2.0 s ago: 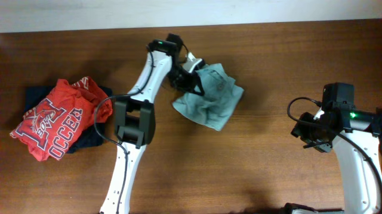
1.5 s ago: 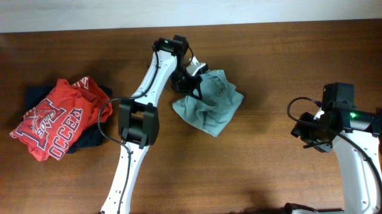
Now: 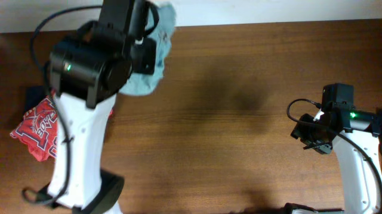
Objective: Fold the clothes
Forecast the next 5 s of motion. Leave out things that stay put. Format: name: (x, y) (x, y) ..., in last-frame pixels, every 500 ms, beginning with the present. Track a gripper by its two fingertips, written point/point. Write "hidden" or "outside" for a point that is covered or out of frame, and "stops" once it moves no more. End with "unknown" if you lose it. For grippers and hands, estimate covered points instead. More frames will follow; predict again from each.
grey-blue shirt: (144, 52) (113, 66) (78, 91) (64, 107) (59, 113) stops
robot's left gripper: (140, 53)/(143, 53) (108, 63)/(110, 62) (62, 87)/(64, 86) (42, 124)/(48, 120) outside/(12, 126) (39, 91)/(40, 91) (46, 90)/(50, 88) (14, 53)/(36, 46) (83, 67)/(106, 73) (61, 96)/(109, 103) (56, 91)/(105, 95)
robot's right gripper: (295, 133)/(310, 142) (294, 132)/(309, 141) (294, 132)/(308, 141) (293, 132)/(308, 141) (293, 131)/(308, 141) (293, 130)/(309, 140) (293, 130)/(309, 140) (293, 128)/(309, 138) (294, 101)/(314, 107) (288, 111)/(321, 113) (287, 110)/(319, 112)

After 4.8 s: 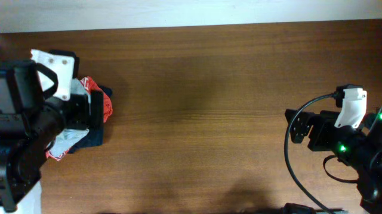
robot's left gripper: (57, 91)/(105, 96) (56, 91)/(105, 96) (56, 91)/(105, 96) (56, 91)/(105, 96) (56, 91)/(105, 96) (56, 91)/(105, 96) (56, 91)/(105, 96) (51, 79)/(103, 84) (82, 128)/(123, 132) (101, 140)/(135, 145) (107, 140)/(140, 146)
robot's right gripper: (288, 111)/(320, 112) (286, 107)/(317, 110) (306, 106)/(345, 110) (275, 144)/(307, 142) (264, 148)/(294, 145) stops

